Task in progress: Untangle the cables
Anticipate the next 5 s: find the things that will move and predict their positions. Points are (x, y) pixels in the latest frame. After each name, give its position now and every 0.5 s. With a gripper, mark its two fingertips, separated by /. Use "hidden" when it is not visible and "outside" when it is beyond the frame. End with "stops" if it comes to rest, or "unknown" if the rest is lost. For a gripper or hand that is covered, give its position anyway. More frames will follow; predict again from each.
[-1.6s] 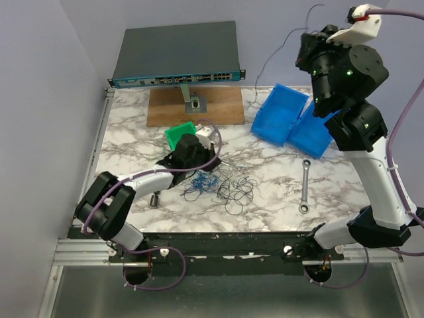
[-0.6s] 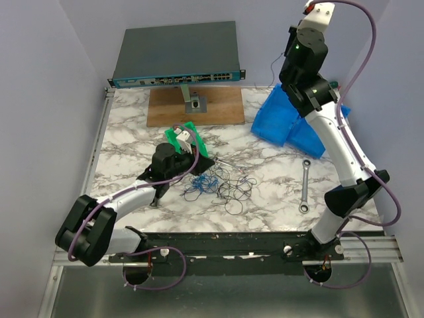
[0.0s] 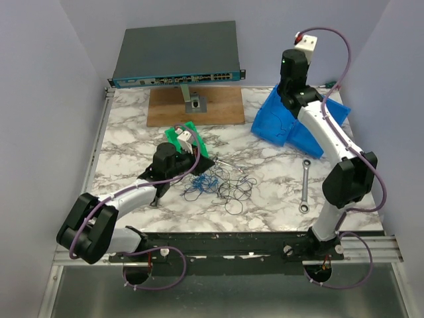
robot's left gripper: (215, 161)/(215, 161) (218, 164)/(218, 164) (222, 166)/(222, 166) (221, 164)/(221, 164) (221, 163)/(221, 163) (221, 165)/(221, 165) (222, 166)/(222, 166) (223, 167)/(223, 167) (224, 168)/(224, 168) stops
robot's right gripper: (295, 70)/(296, 70) (286, 103)/(286, 103) (260, 109)/(280, 112) (243, 174)/(259, 171) (239, 171)/(252, 163) (229, 172)/(242, 159) (220, 181)/(233, 166) (231, 171)/(246, 160) (233, 175)/(244, 168) (218, 189)/(228, 177) (218, 187)/(229, 175)

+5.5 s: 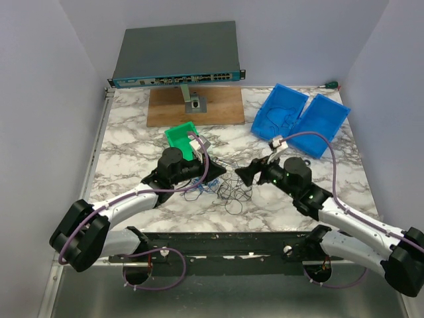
thin black cable: (236, 188) (236, 188) (236, 188) (237, 185) (239, 181) (247, 145) (266, 119) (280, 117) (296, 110) (311, 104) (313, 115)
thin dark purple cable: (231, 192) (231, 192) (231, 192) (231, 192) (232, 191) (235, 181) (232, 187) stops
robot's left gripper: (226, 169)/(226, 169) (226, 168)/(226, 168) (226, 168)/(226, 168) (227, 169)/(227, 169) (218, 160)/(230, 172) (225, 162)/(237, 170) (224, 171)/(233, 176) (218, 166)/(227, 171) (222, 164)/(231, 169) (226, 170)/(235, 174) (227, 171)/(235, 175)
robot's right gripper: (237, 169)/(252, 161) (235, 173)/(247, 167) (220, 190)/(229, 179) (225, 181)/(225, 181) (239, 154)/(239, 154) (258, 99)/(258, 99) (290, 52)/(290, 52) (309, 48)/(309, 48) (339, 21)/(339, 21) outside (370, 18)/(371, 18)

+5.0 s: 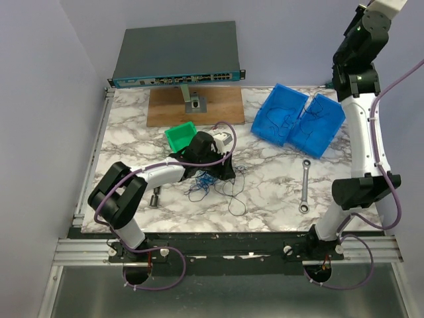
thin black cable: (314, 114) (303, 134) (302, 140) stops
robot's left gripper: (227, 171)/(235, 175) (227, 171)/(236, 176) (227, 169)/(235, 174) (227, 168)/(235, 174) (227, 168)/(235, 173) (226, 168)/(234, 173) (219, 165)/(229, 172) (219, 162)/(229, 170) stops
robot's right gripper: (371, 15)/(371, 15) (343, 68)/(343, 68) (330, 108)/(330, 108) (319, 107)/(333, 117) (277, 146)/(296, 152) (285, 150)/(304, 156) (292, 147)/(311, 155) (300, 161)/(300, 161) (307, 134)/(307, 134) (307, 129)/(326, 139) (303, 150)/(312, 154)

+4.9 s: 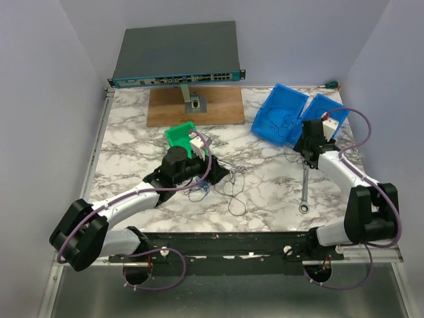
thin black cable: (303, 140) (308, 137) (312, 133) (313, 132) stops
robot's left gripper: (218, 162)/(229, 170) (218, 162)/(229, 171) (218, 163)/(229, 171) (217, 163)/(228, 172) (209, 160)/(223, 169) (202, 171)/(217, 179) (209, 175)/(214, 178) (222, 183)/(222, 183) (211, 173)/(211, 173) (201, 174)/(210, 178) (203, 174)/(209, 176)
robot's right gripper: (303, 148)/(317, 155) (307, 144)/(308, 144) (326, 120)/(326, 120) (313, 119)/(325, 128) (250, 152)/(268, 154) (228, 173)/(240, 169) (228, 180)/(236, 177) (231, 174)/(241, 170) (228, 179)/(238, 173) (218, 187)/(227, 179) (218, 186)/(228, 178)

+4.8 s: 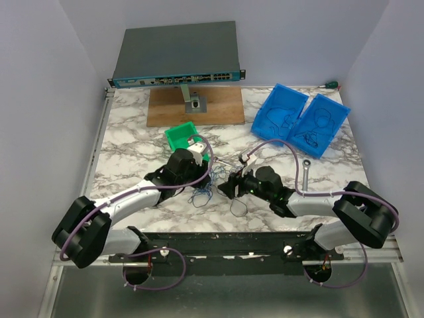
thin blue cable: (206, 184) (207, 183) (208, 182) (209, 182) (210, 185) (219, 167) (202, 150) (166, 159) (164, 153) (163, 144) (165, 130)
thin blue cable: (203, 190) (204, 190) (205, 189) (207, 189) (208, 191) (223, 179) (251, 171) (260, 176) (252, 179) (247, 182) (246, 183)
thin dark purple cable: (233, 189) (233, 189) (233, 189) (233, 189) (233, 189) (237, 187) (259, 186) (264, 186) (264, 190) stops
robot's left gripper: (204, 176)/(210, 178) (202, 174)/(208, 176) (209, 175)/(209, 175) (216, 175)/(216, 175) (221, 174)/(221, 174) (218, 146)/(218, 146) (168, 138)/(168, 138) (120, 149)/(120, 149) (132, 138)/(132, 138) (142, 119)/(142, 119) (149, 105)/(149, 105)
robot's right gripper: (218, 186)/(228, 178) (218, 186)/(228, 178) (217, 186)/(227, 177) (218, 184)/(229, 175) (218, 178)/(222, 176) (247, 166)/(247, 166) (297, 166)/(297, 166) (314, 177)/(314, 177) (300, 166)/(301, 167) (263, 154)/(281, 159) (230, 172)/(248, 167)

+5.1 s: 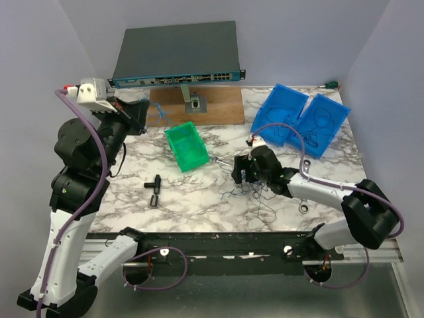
thin blue cable: (166, 126) (153, 142) (157, 141) (157, 139) (151, 132) (146, 118) (139, 107) (161, 106) (168, 109) (176, 153) (175, 106)
robot's left gripper: (145, 99)/(145, 99) (97, 101)/(97, 101) (145, 113)/(145, 113) (135, 103)/(135, 103) (129, 100)/(129, 100) (119, 97)/(119, 97) (135, 94)/(135, 94) (154, 90)/(154, 90) (160, 90)/(160, 90) (170, 110)/(170, 110) (169, 97)/(169, 97)
robot's right gripper: (233, 174)/(251, 170) (264, 164)/(270, 165) (245, 162)/(263, 160) (193, 178)/(205, 165) (190, 172)/(190, 172) (259, 161)/(260, 161) (272, 166)/(272, 166) stops

